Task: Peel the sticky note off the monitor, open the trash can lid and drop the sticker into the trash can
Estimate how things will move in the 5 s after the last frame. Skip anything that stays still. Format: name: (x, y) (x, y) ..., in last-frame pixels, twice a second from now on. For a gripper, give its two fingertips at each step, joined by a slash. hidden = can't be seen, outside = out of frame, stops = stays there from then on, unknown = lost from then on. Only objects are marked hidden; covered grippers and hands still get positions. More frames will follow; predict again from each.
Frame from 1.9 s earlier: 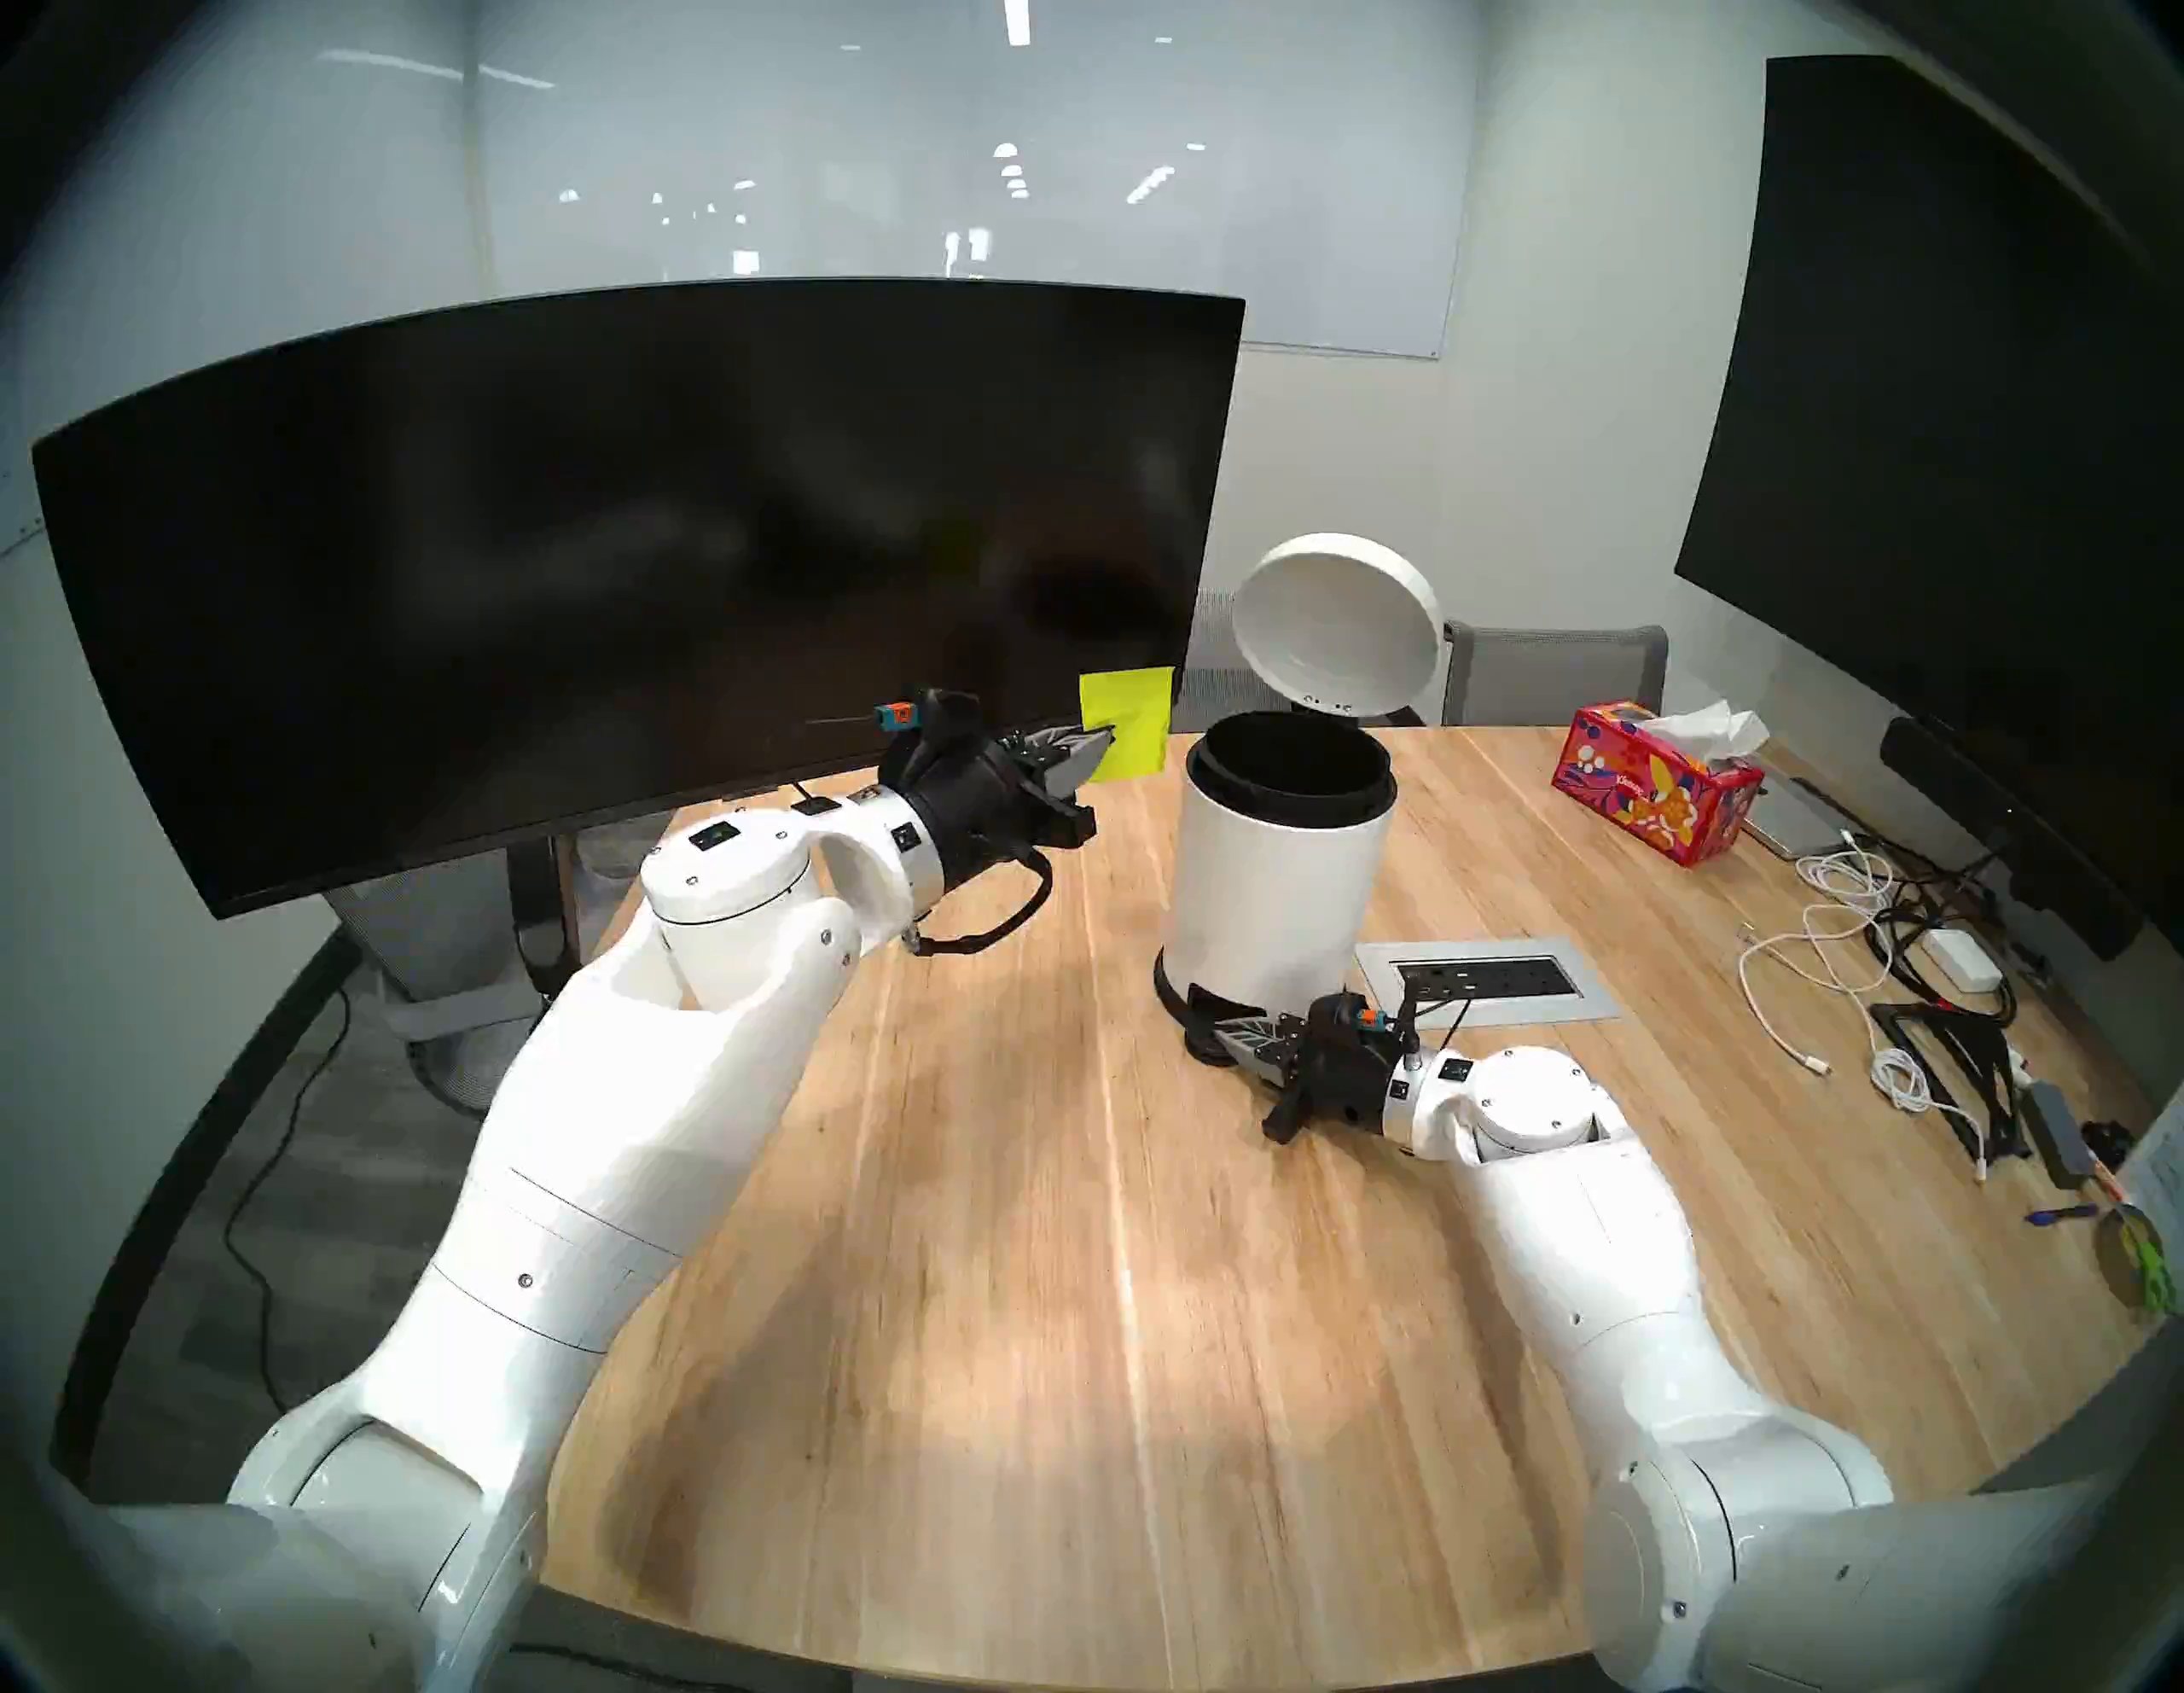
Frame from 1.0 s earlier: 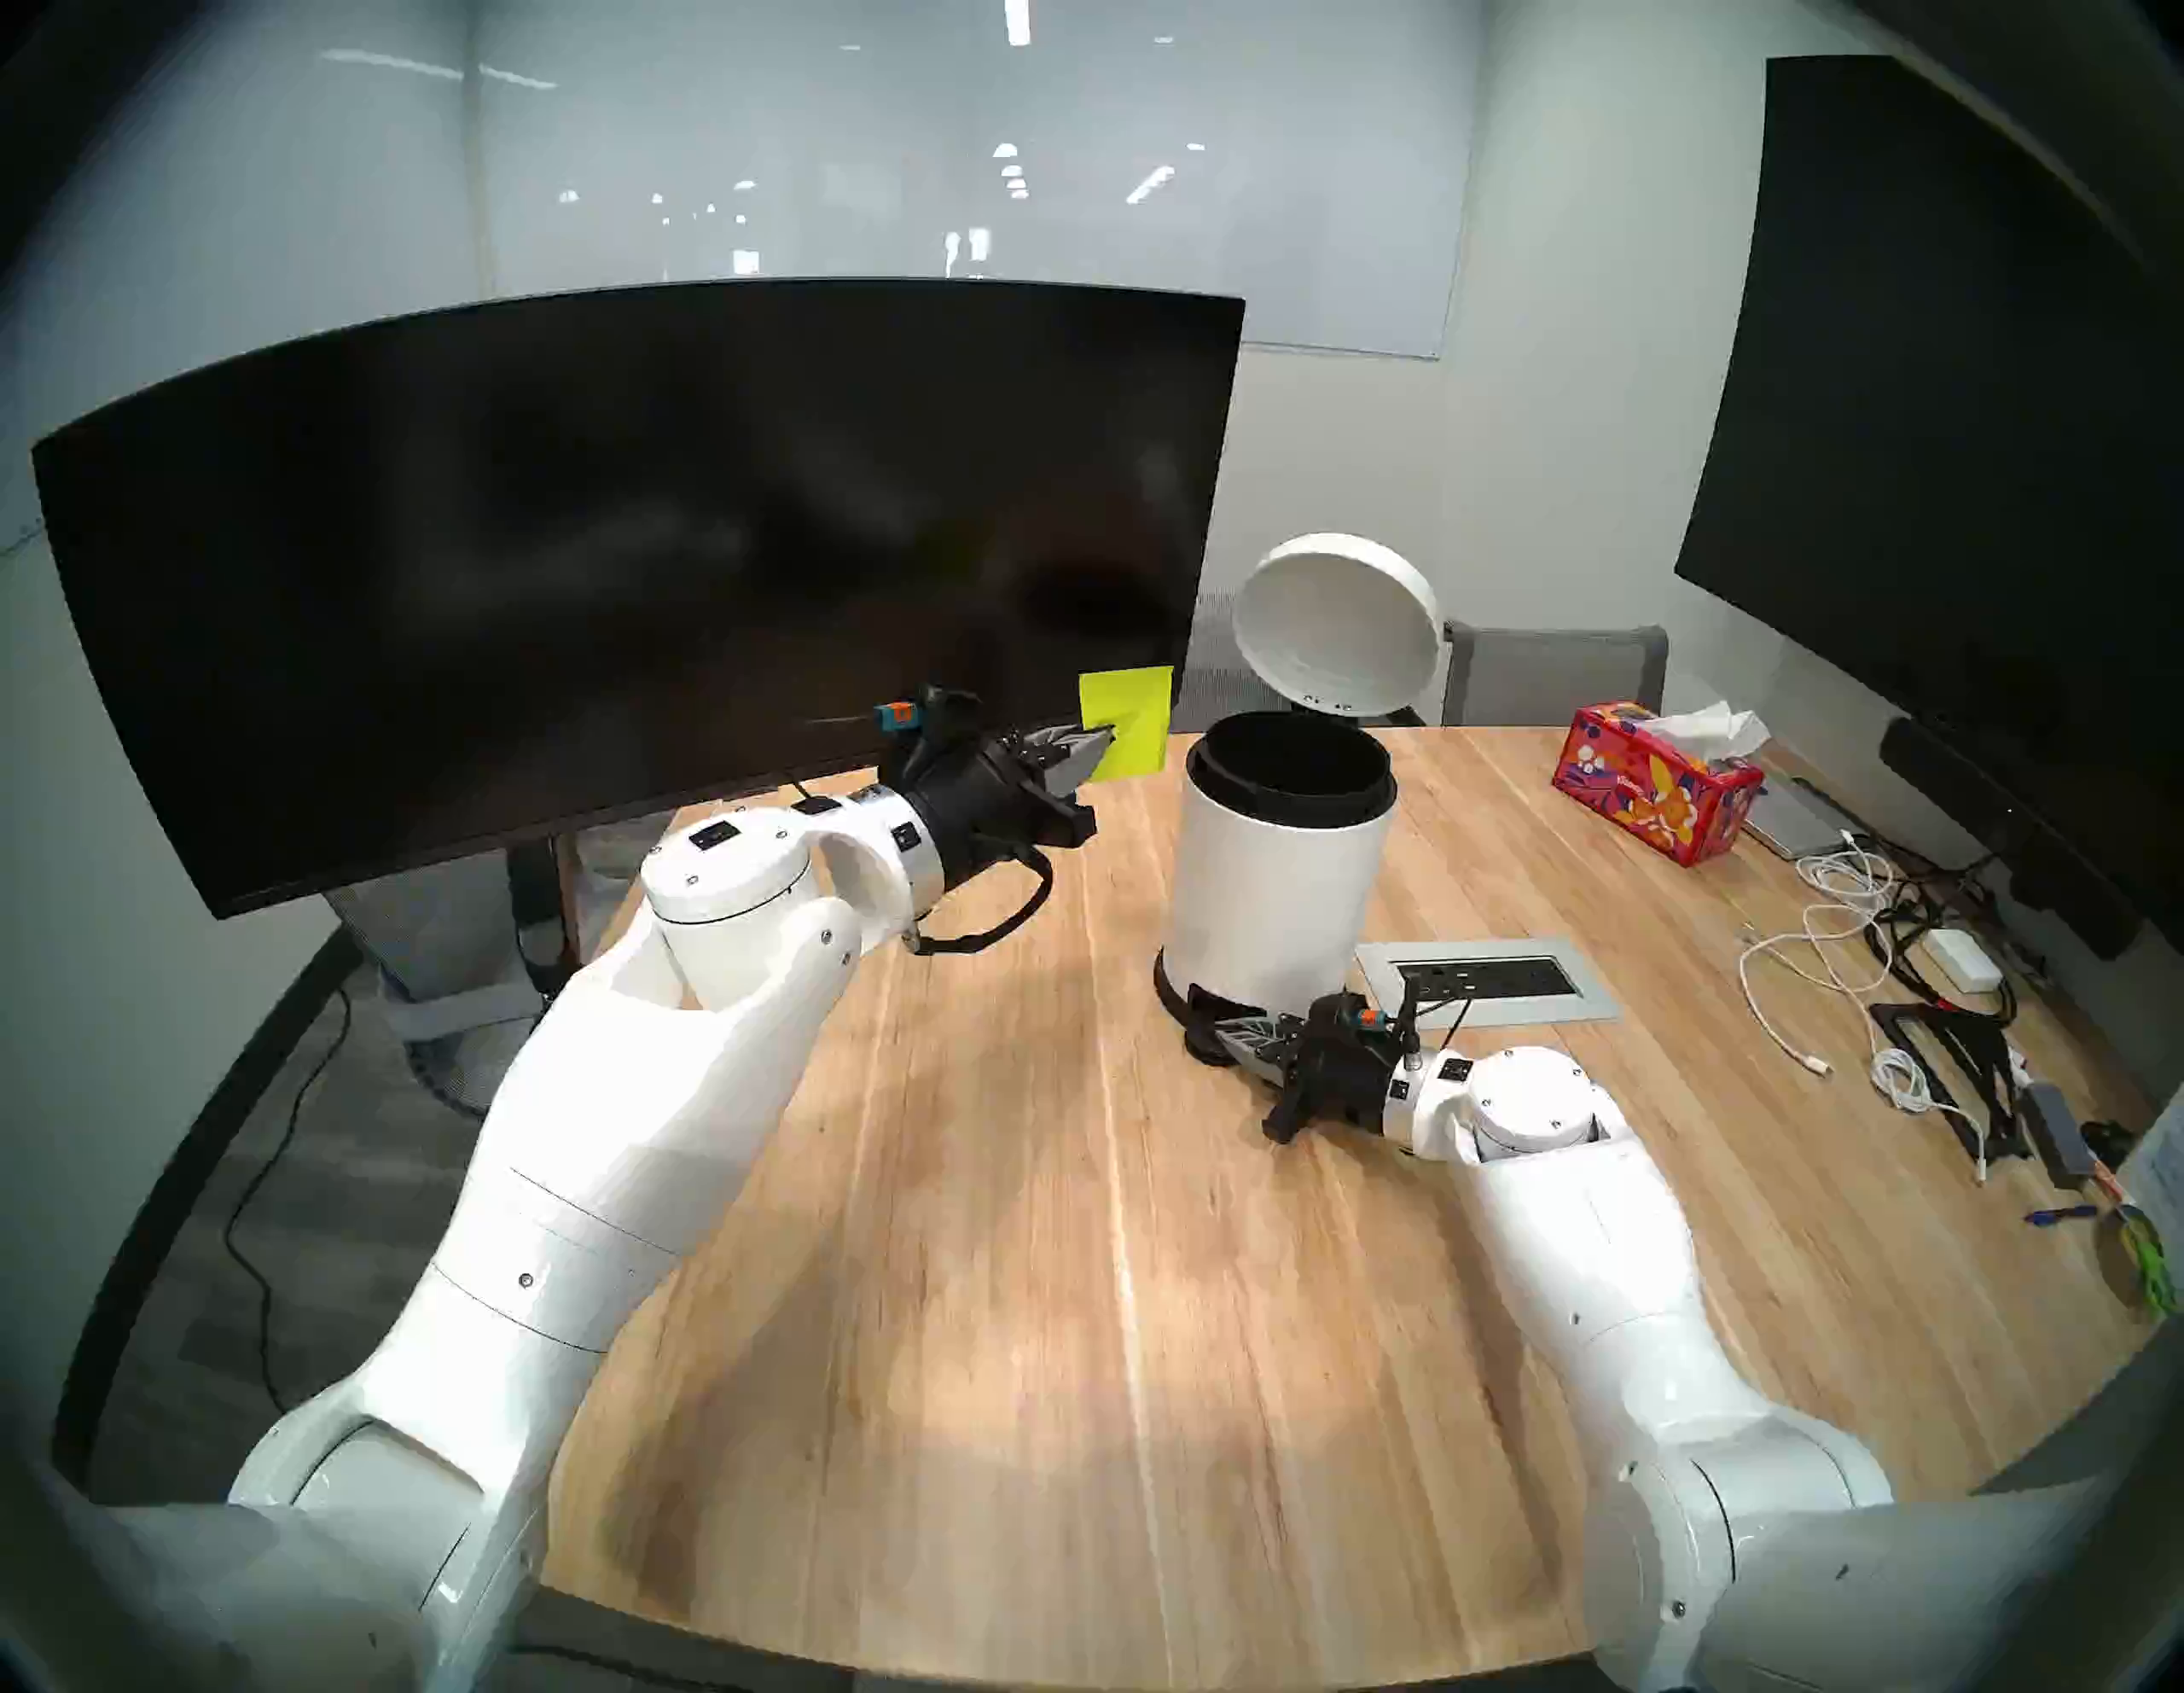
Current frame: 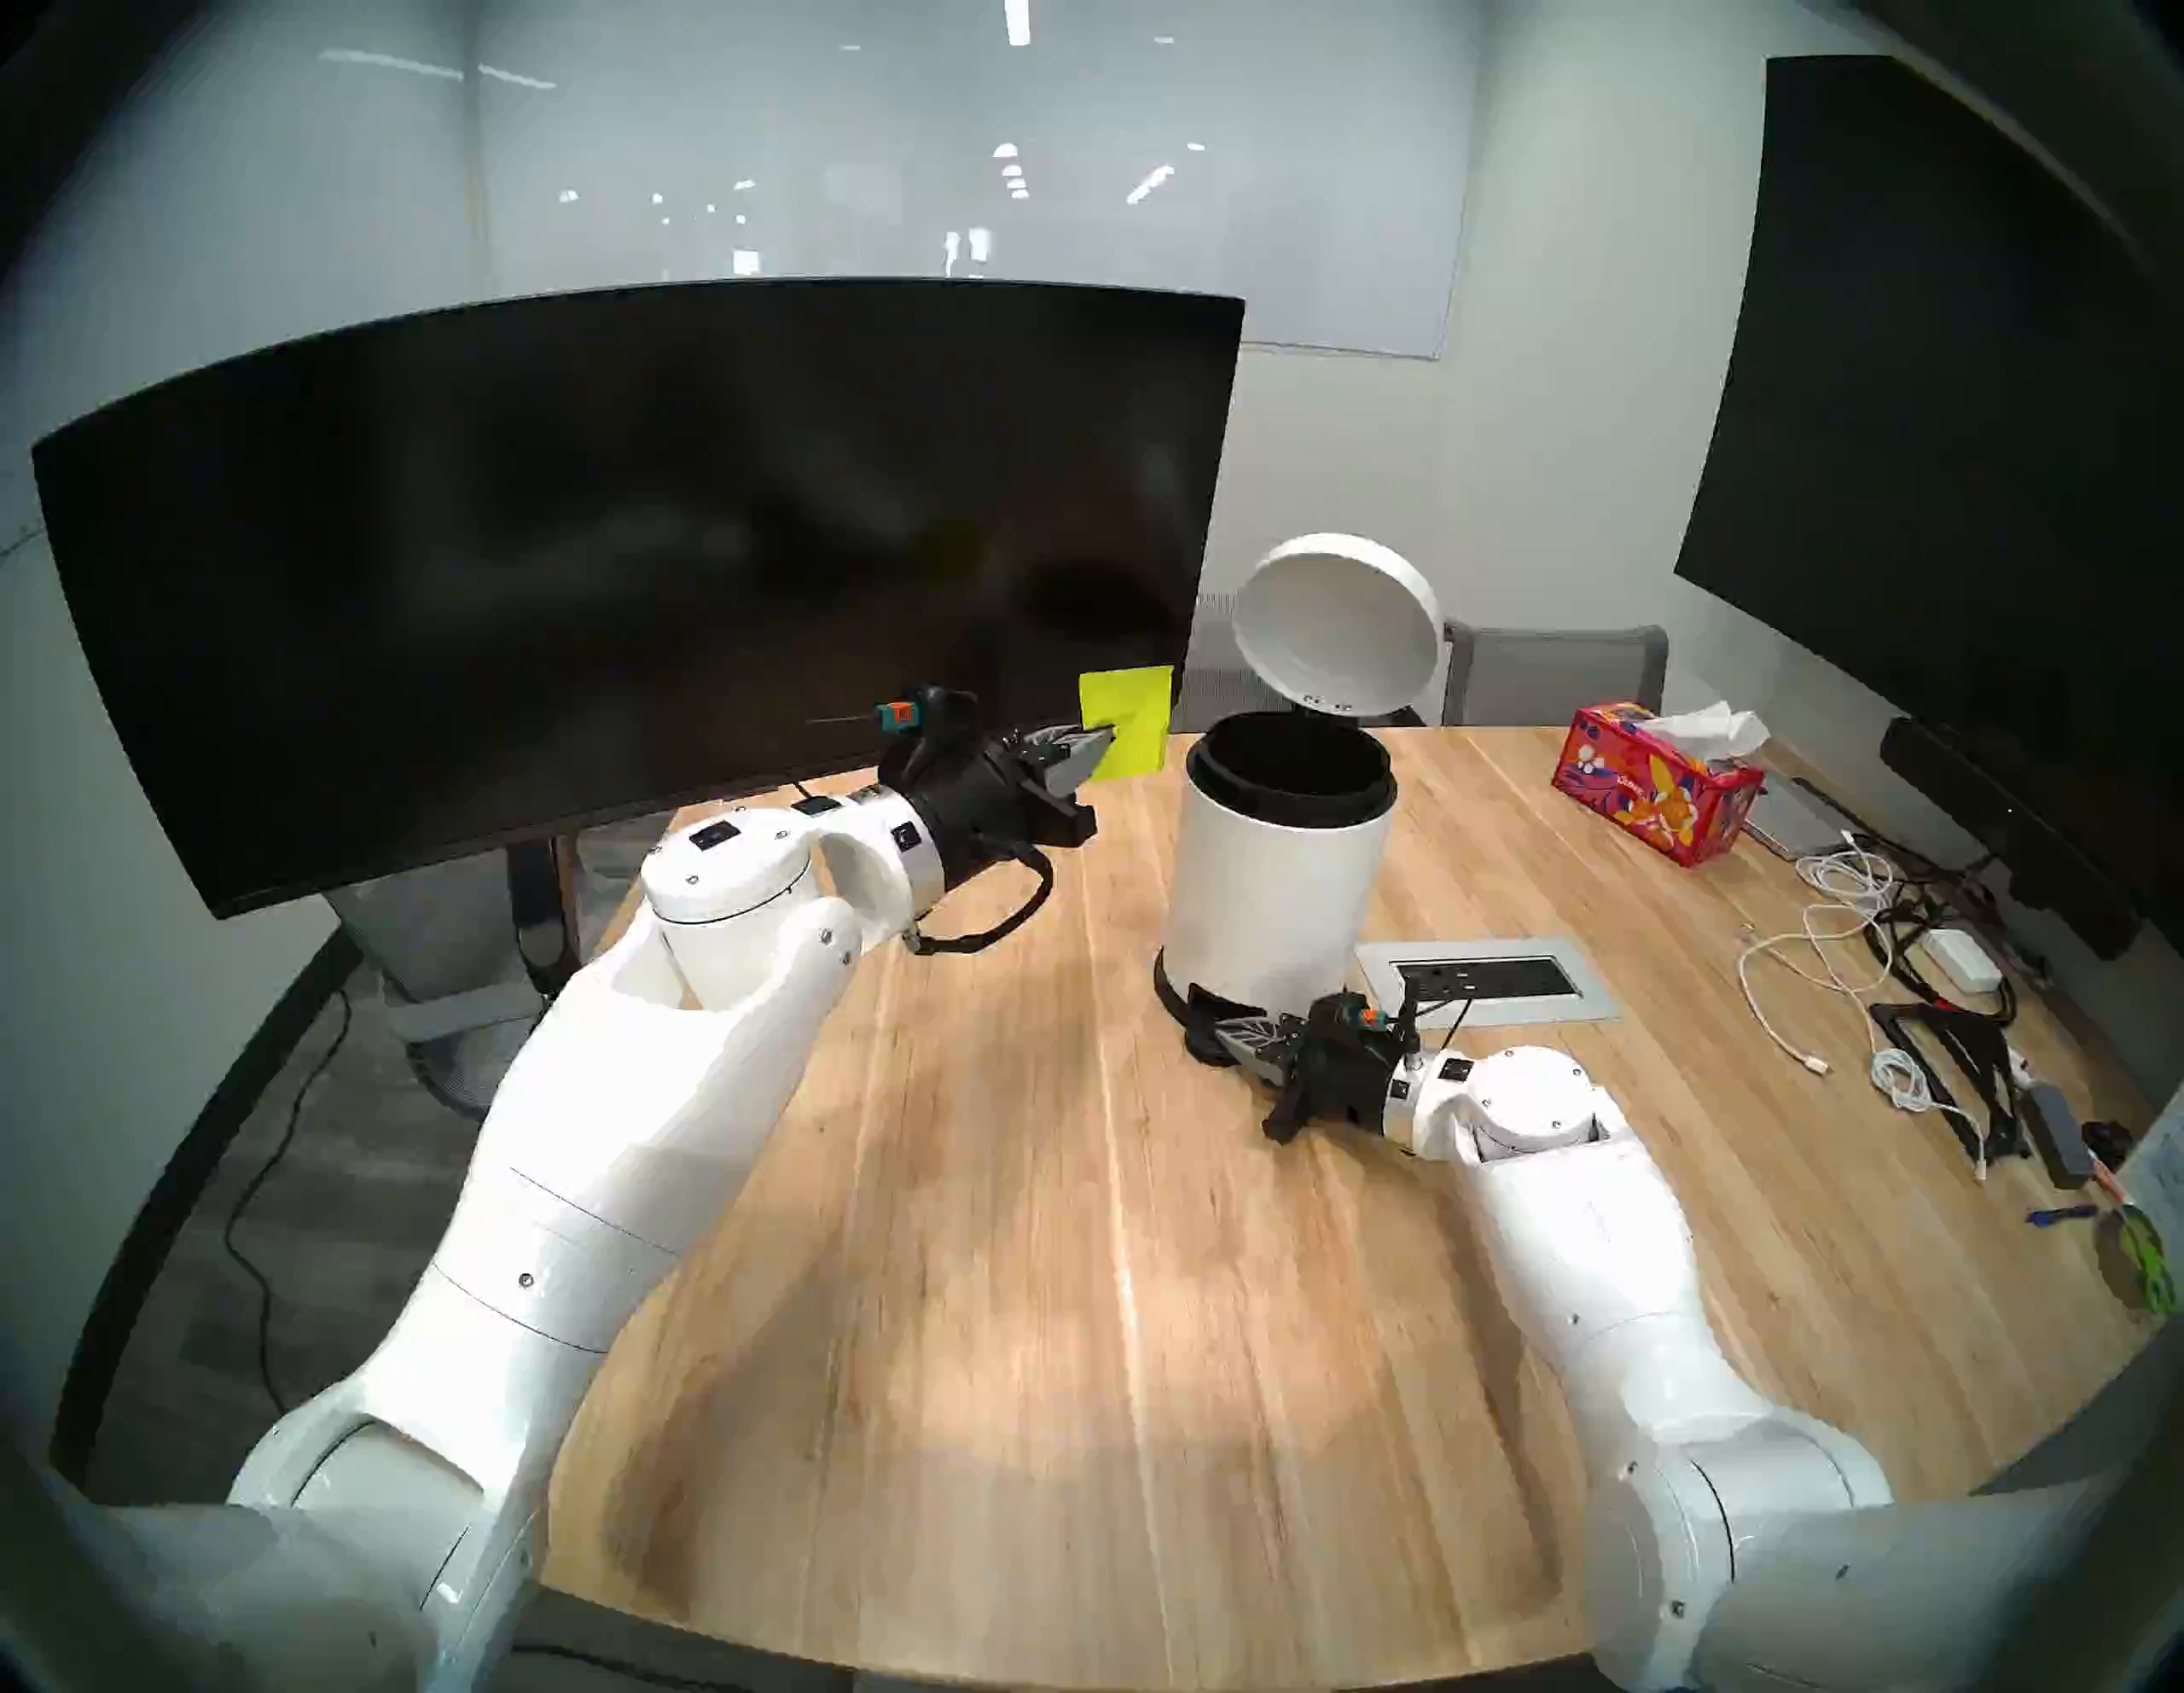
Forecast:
yellow sticky note: (1123, 724) (1123, 723) (1133, 718) (1170, 706) (1227, 669) (1287, 645) (1333, 673) (1338, 694) (1329, 694) (1316, 706) (1305, 706)
robot's left gripper: (1109, 723)/(1112, 724) (1109, 723)/(1112, 724) (1113, 718)/(1116, 719) (1155, 709)/(1157, 710) (1211, 667)/(1215, 667) (1265, 634)/(1269, 635) (1330, 671)/(1333, 672) (1318, 691)/(1321, 692) stops

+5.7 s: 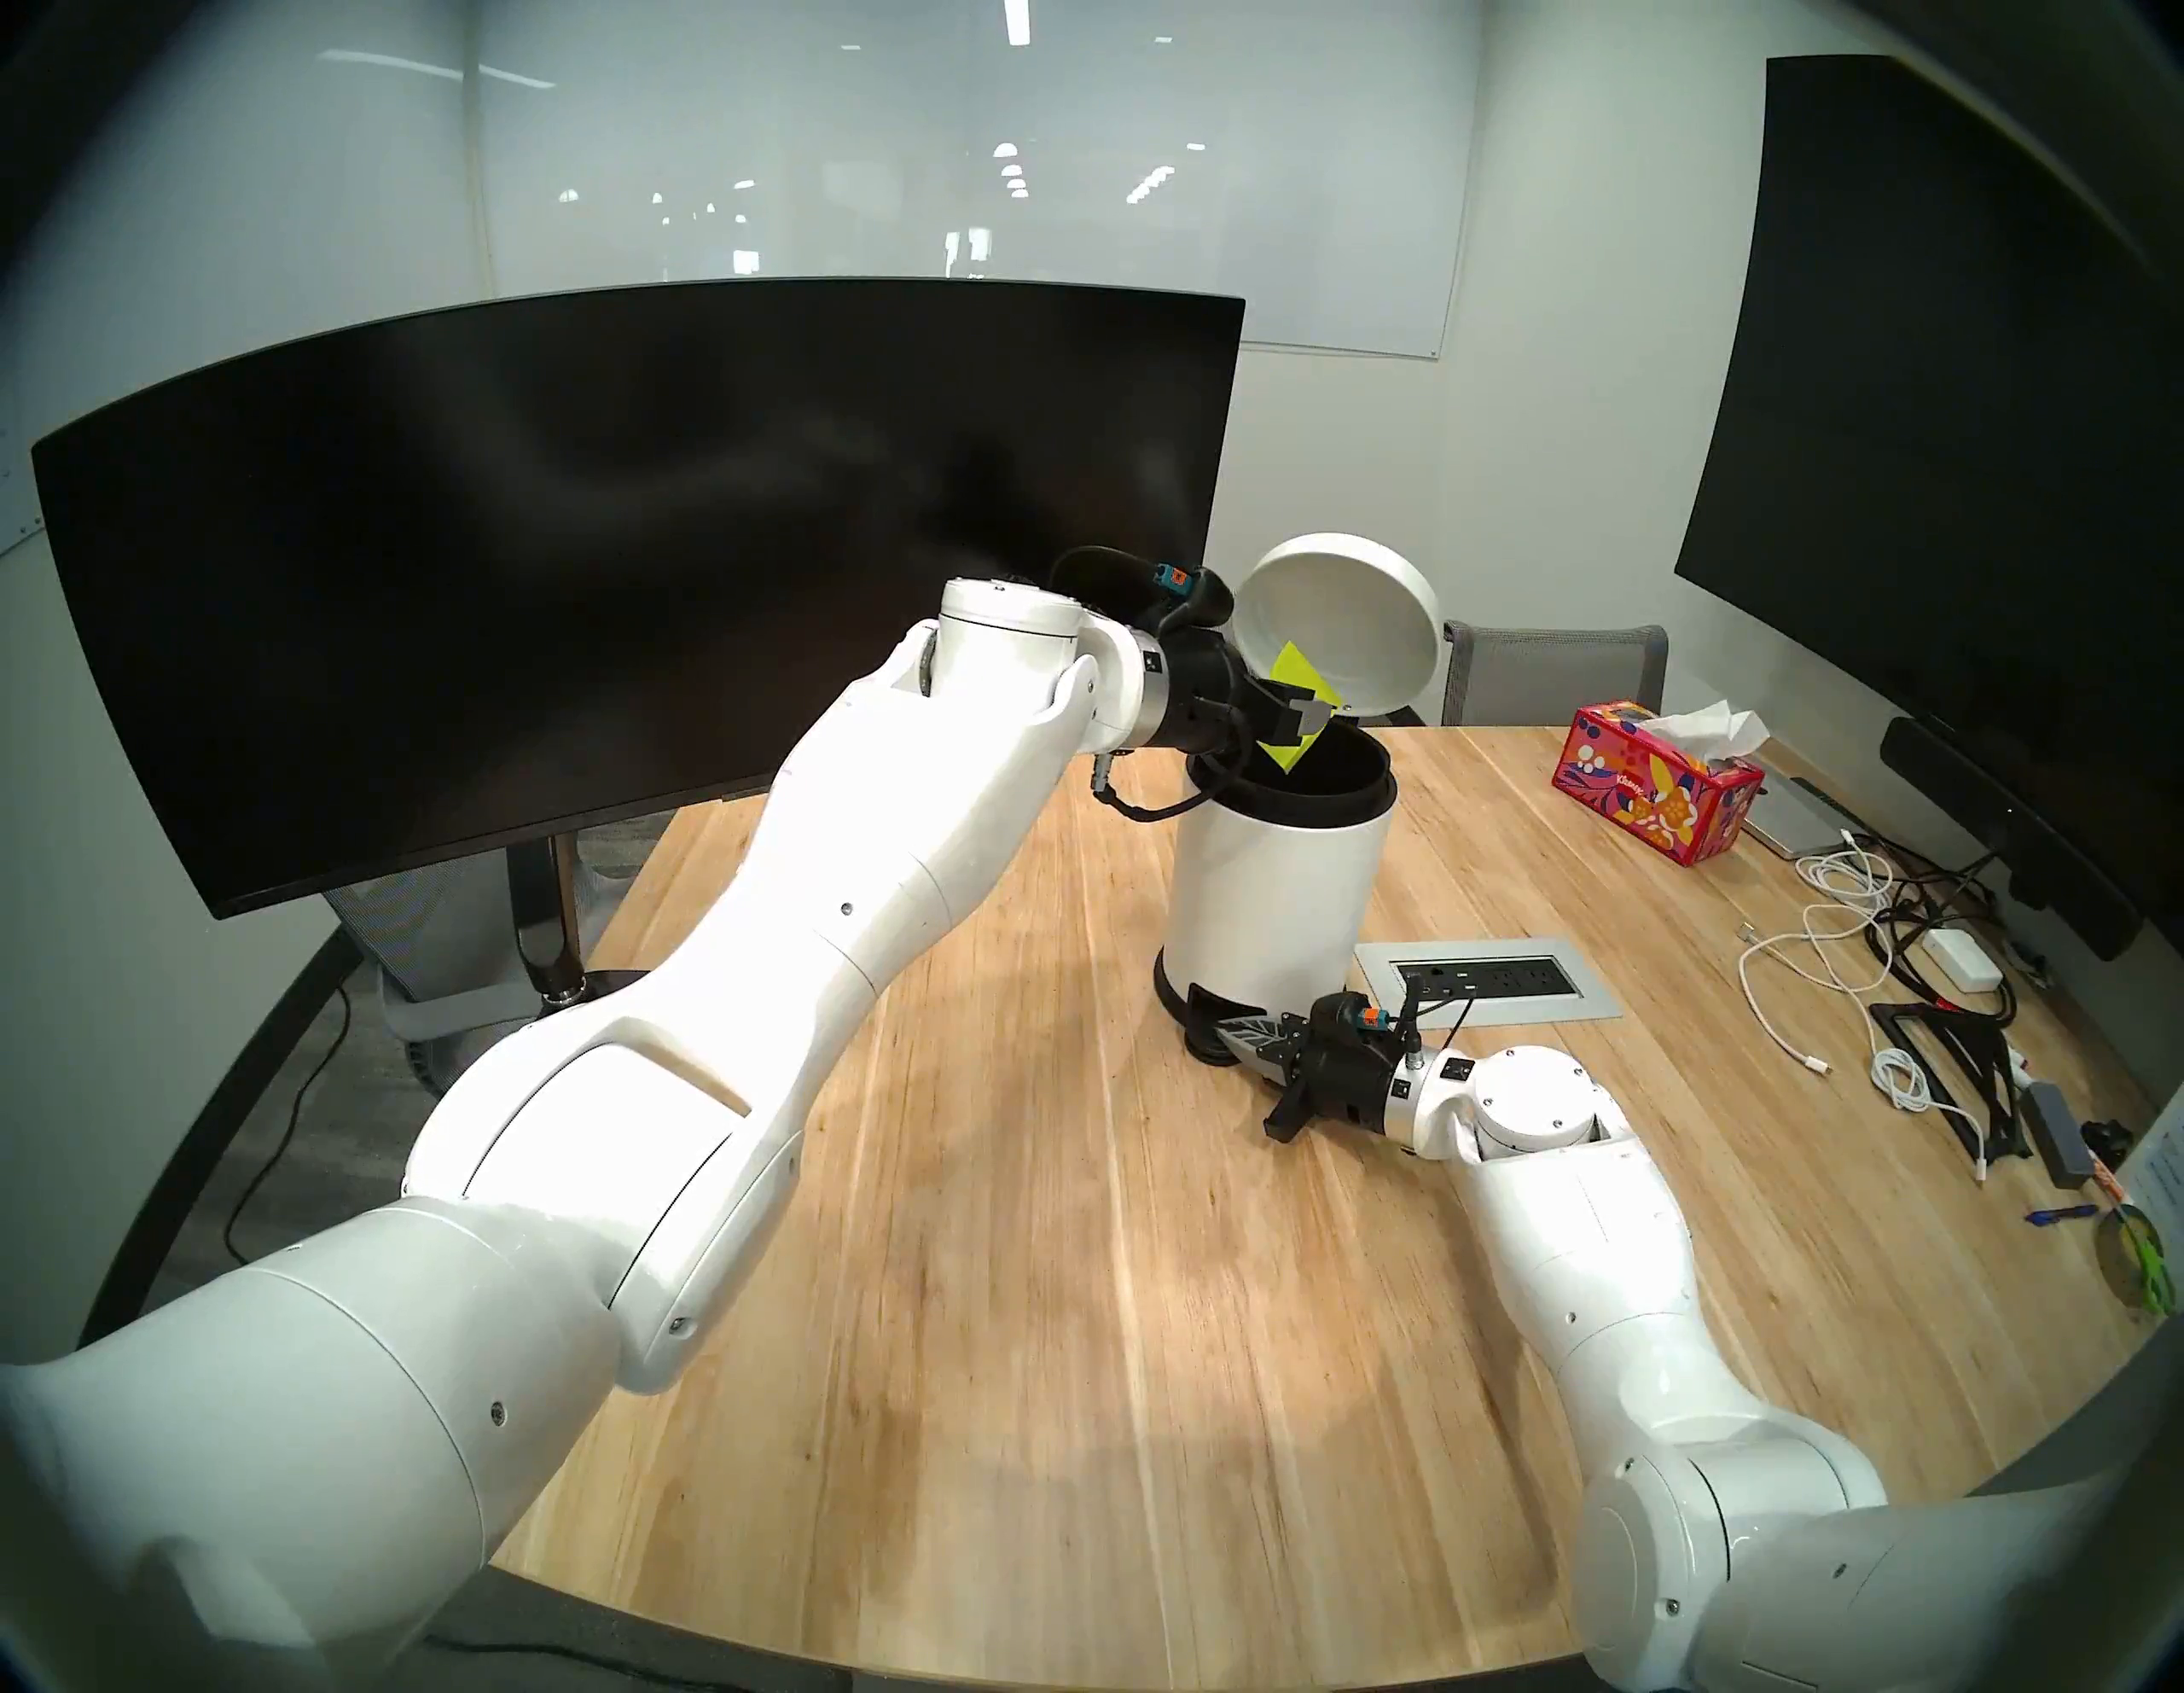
yellow sticky note: (1290, 706) (1276, 710) (1304, 720) (1305, 750) (1281, 763) (1273, 745) (1276, 716) (1278, 720) (1273, 746) stops
robot's left gripper: (1298, 692)/(1321, 699) (1272, 689)/(1349, 713) (1302, 699)/(1379, 726) (1311, 732)/(1385, 767) (1268, 748)/(1339, 788) (1273, 735)/(1346, 775) (1277, 690)/(1354, 727) (1282, 705)/(1358, 744) (1276, 747)/(1348, 789) (1277, 726)/(1351, 764) (1274, 709)/(1350, 746)

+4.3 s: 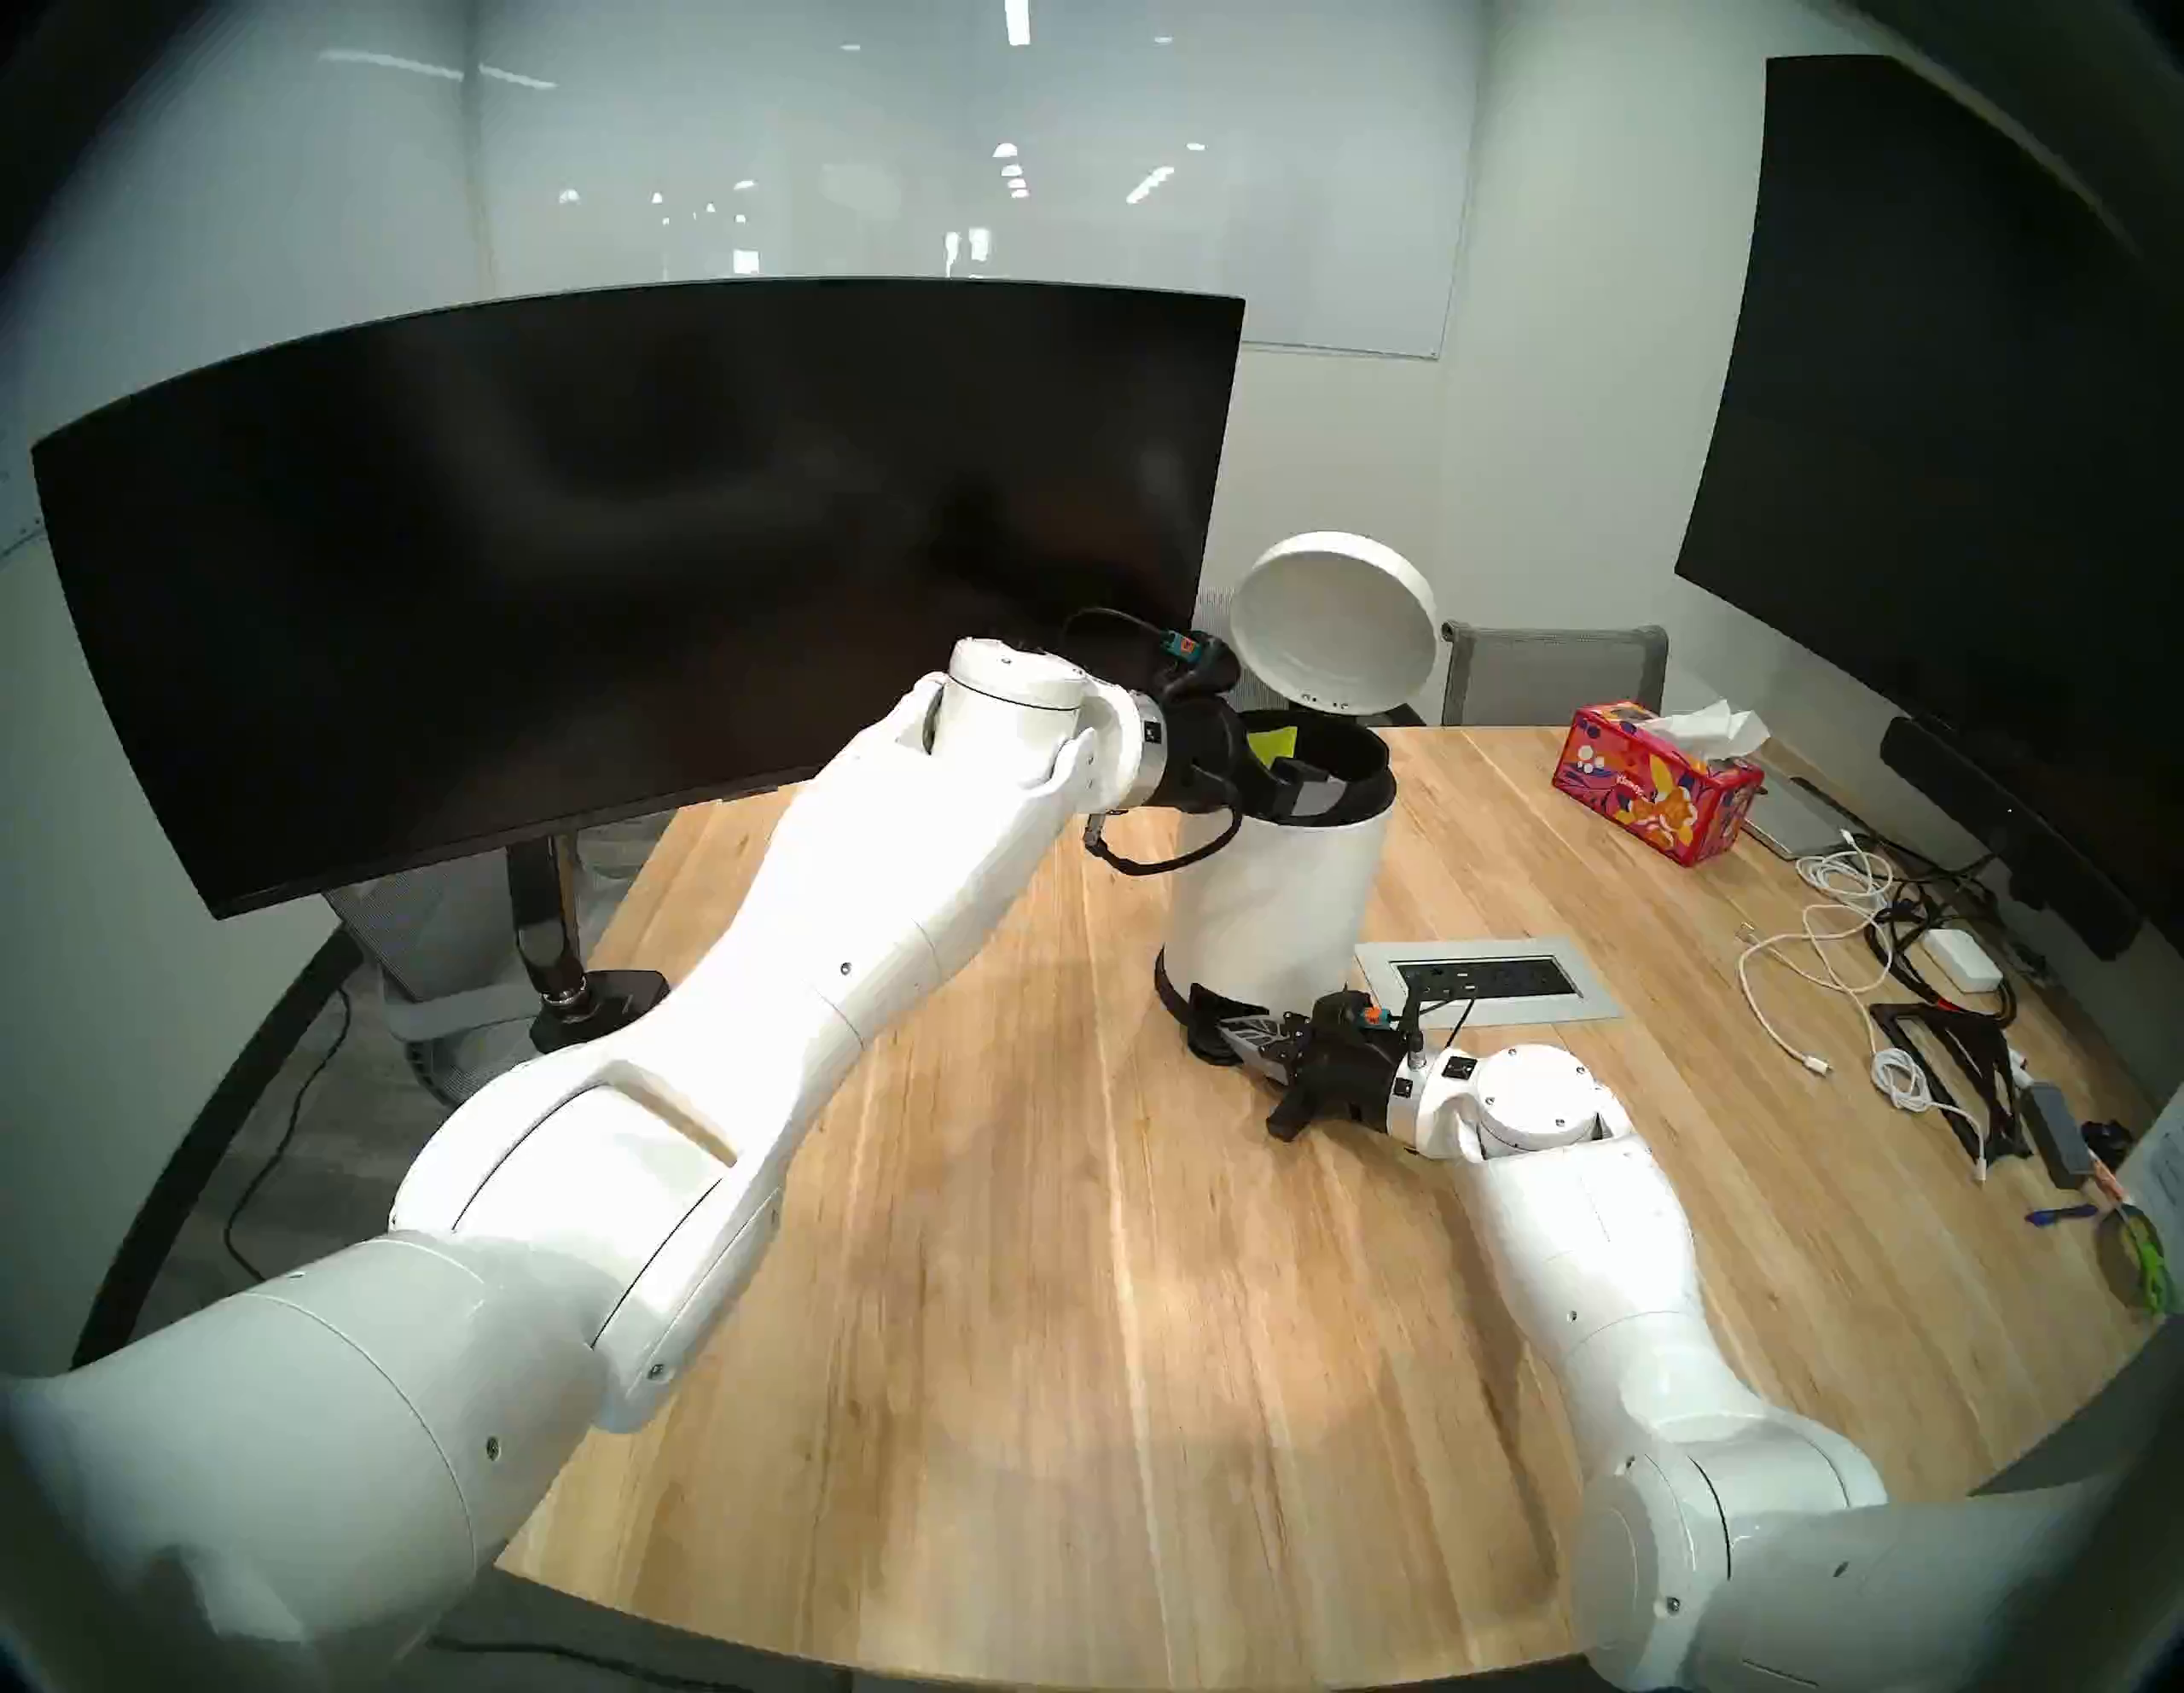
yellow sticky note: (1270, 761) (1264, 752) (1257, 743) (1243, 736) (1232, 731) hidden hidden hidden hidden hidden hidden
robot's left gripper: (1273, 740)/(1345, 779) (1276, 710)/(1351, 747) (1260, 720)/(1334, 756) (1240, 718)/(1312, 755) (1235, 714)/(1307, 751) (1225, 727)/(1296, 764) (1227, 716)/(1300, 750) (1253, 610)/(1332, 638) (1163, 565)/(1246, 582) (1060, 615)/(1140, 628) (979, 687)/(1056, 705)

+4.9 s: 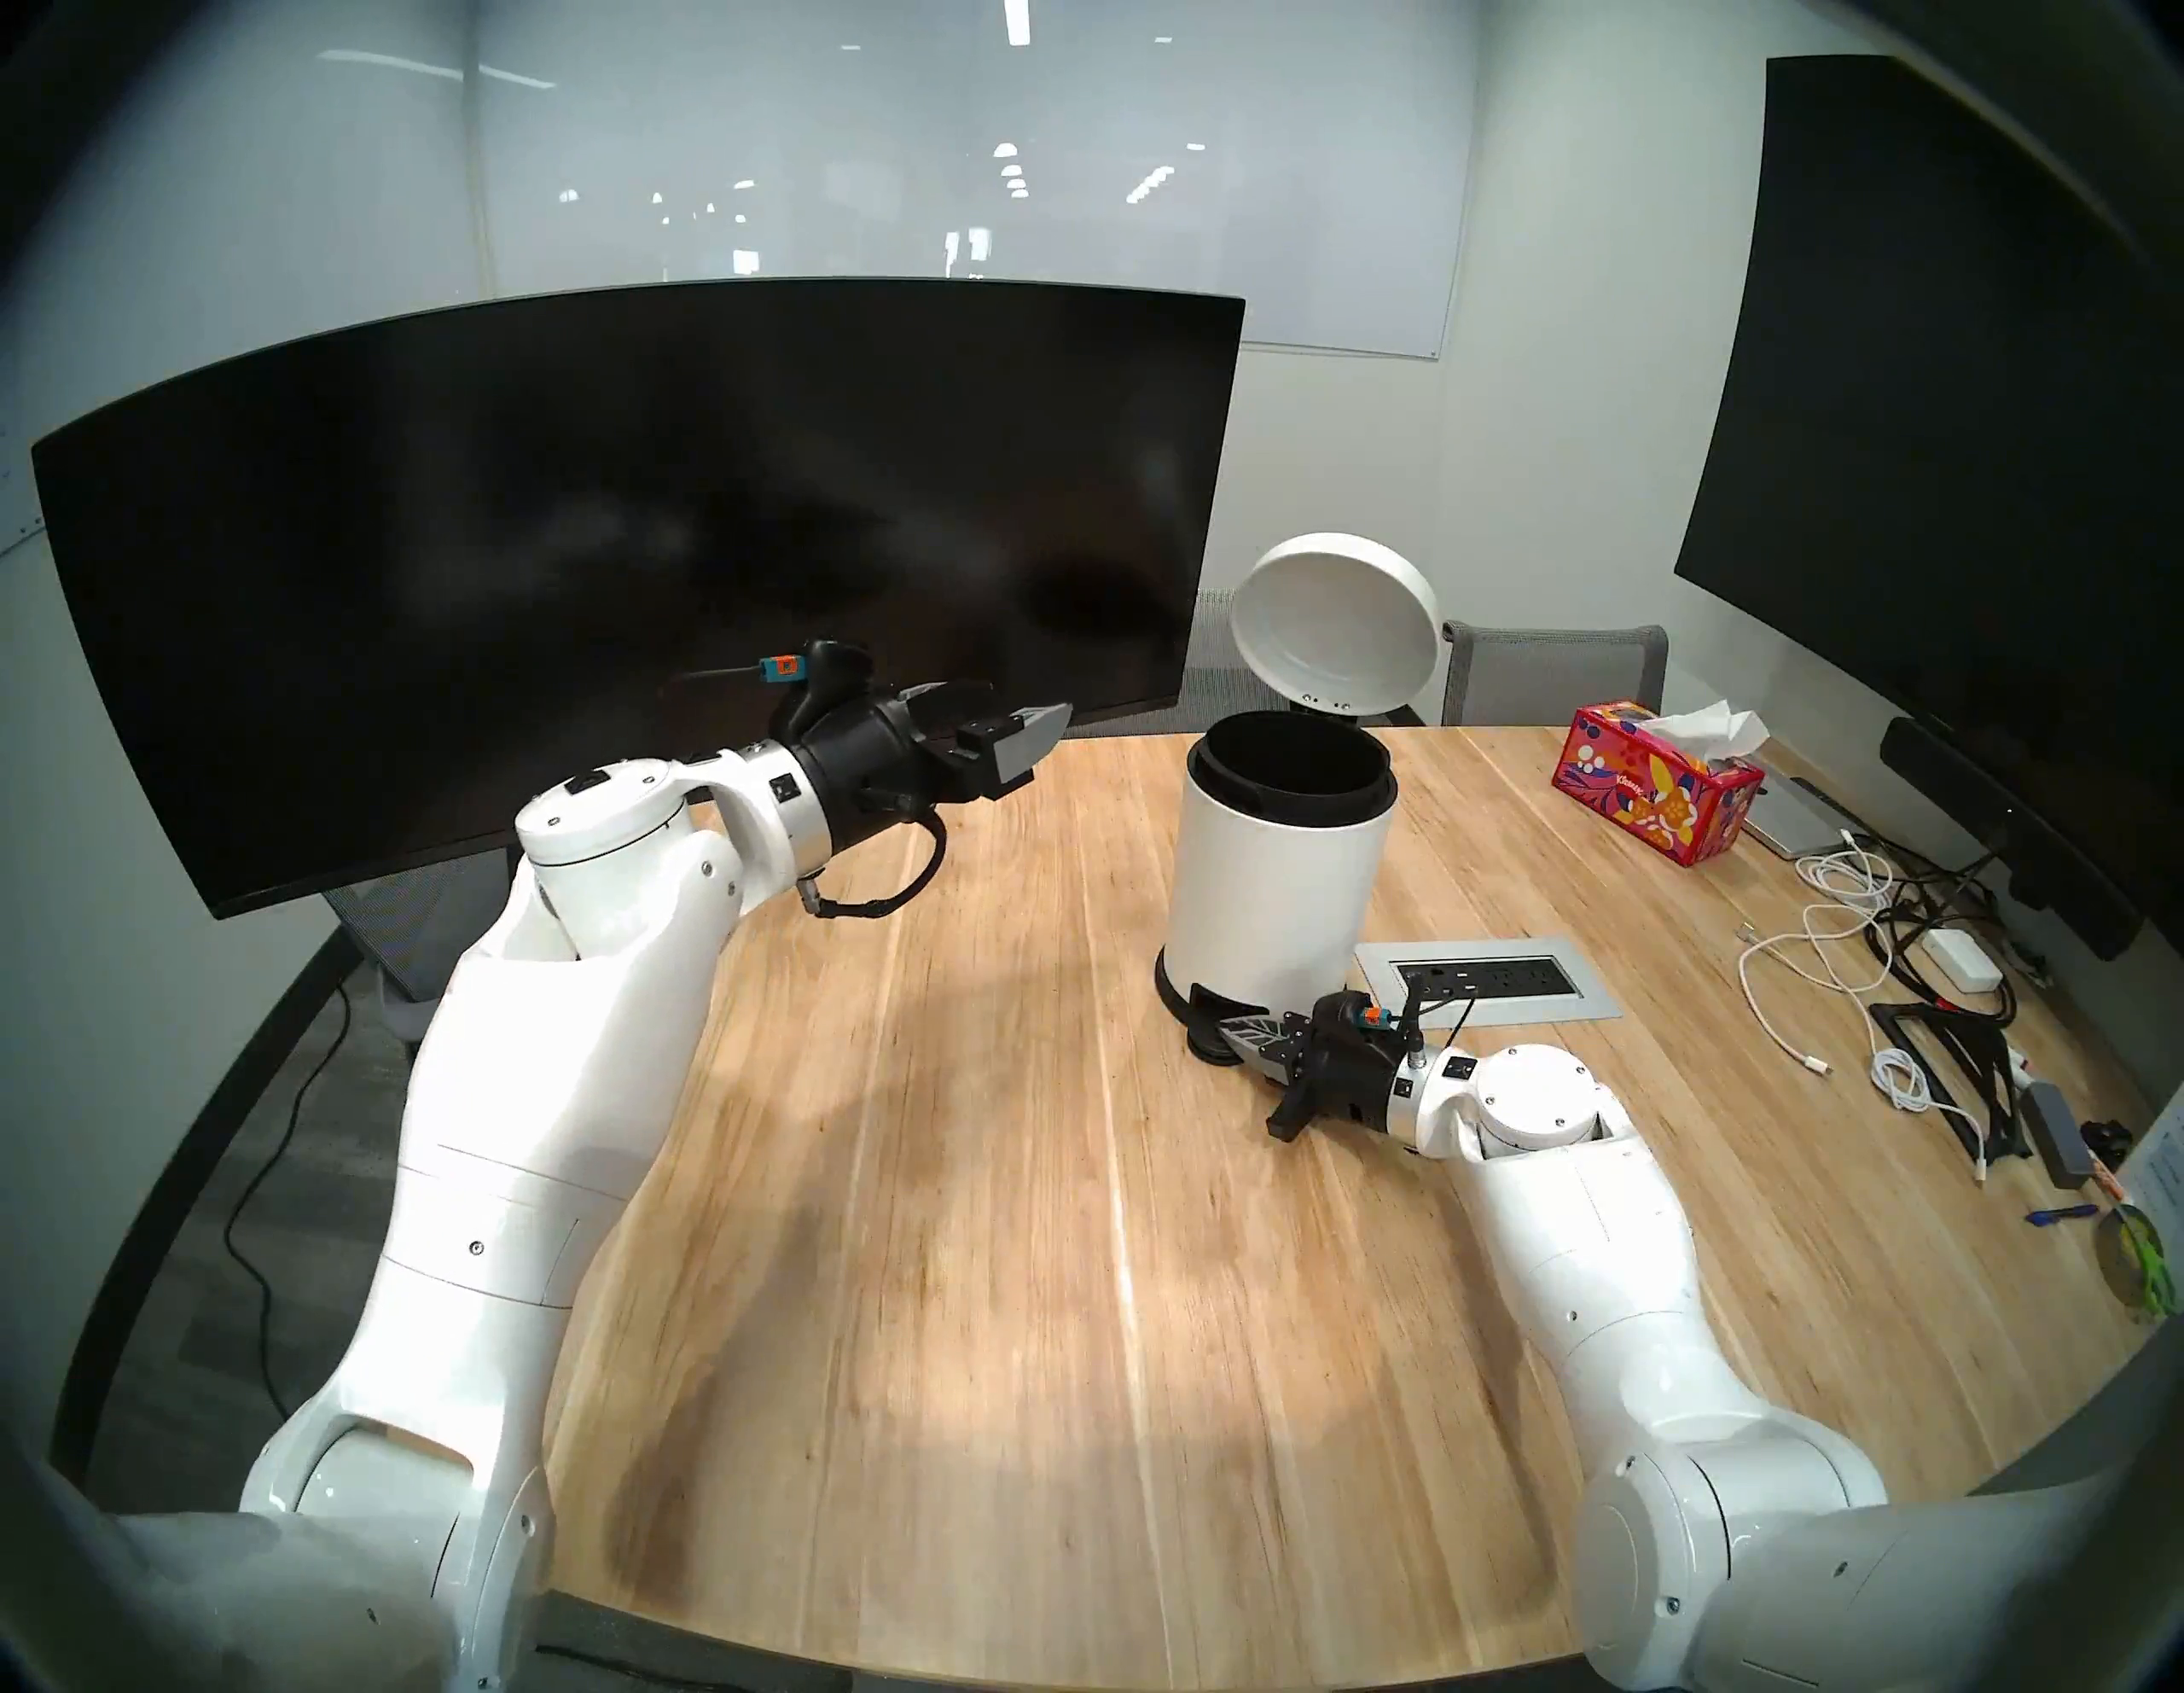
white trash can lid: (1338, 625) (1338, 625) (1338, 625) (1338, 625) (1335, 629) (1323, 651) (1318, 663) (1315, 676) (1309, 694) (1302, 719) (1296, 743)
robot's left gripper: (997, 677)/(1074, 694) (936, 714)/(1016, 733) stops
robot's right gripper: (1219, 1027)/(1218, 1029) (1219, 1027)/(1218, 1029) (1219, 1027)/(1218, 1029) (1219, 1027)/(1218, 1029) (1220, 1029)/(1218, 1031) (1237, 1035)/(1236, 1037) (1254, 1014)/(1252, 1017) (1312, 995)/(1310, 997) (1395, 943)/(1393, 946) (1448, 899)/(1446, 900) (1519, 880)/(1516, 882)

